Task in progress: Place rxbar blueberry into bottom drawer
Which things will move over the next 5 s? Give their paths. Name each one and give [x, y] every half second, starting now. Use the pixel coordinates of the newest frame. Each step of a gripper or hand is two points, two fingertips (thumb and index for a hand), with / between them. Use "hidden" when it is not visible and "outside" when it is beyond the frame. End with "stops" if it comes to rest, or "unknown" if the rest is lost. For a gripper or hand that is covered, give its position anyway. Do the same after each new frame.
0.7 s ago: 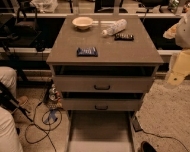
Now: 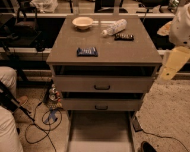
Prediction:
blue rxbar blueberry snack bar: [87, 52] [87, 52] [87, 52] [87, 52] [87, 52] [87, 52] [89, 51] [92, 49] [95, 48] [112, 57] [119, 65]
robot gripper with yellow fingers: [161, 82]/[158, 33] [140, 72]/[139, 32] [120, 63]/[120, 31] [101, 58]/[103, 31] [90, 60]/[92, 36] [86, 60]/[88, 40] [86, 58]/[88, 42] [89, 55]/[90, 44] [92, 52]/[93, 46] [109, 61]/[109, 55] [115, 68]/[115, 63]

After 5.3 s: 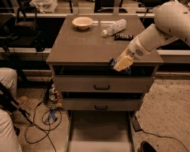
blue rxbar blueberry snack bar: [120, 66] [114, 79] [110, 91] [107, 103] [104, 114] [105, 118] [105, 122] [106, 128] [106, 132] [105, 135] [104, 137]
robot gripper with yellow fingers: [116, 70]/[116, 64] [111, 82]/[111, 77] [107, 93]/[107, 89] [104, 104]/[104, 100] [101, 114]/[101, 111] [102, 118]/[102, 115] [101, 122]/[101, 120] [102, 127]/[102, 125] [102, 131]/[102, 129] [101, 134]/[101, 132] [101, 135]/[101, 133]
human hand: outside outside outside outside outside outside outside outside [1, 85]/[9, 88] [2, 85]/[15, 88] [1, 84]/[14, 87]

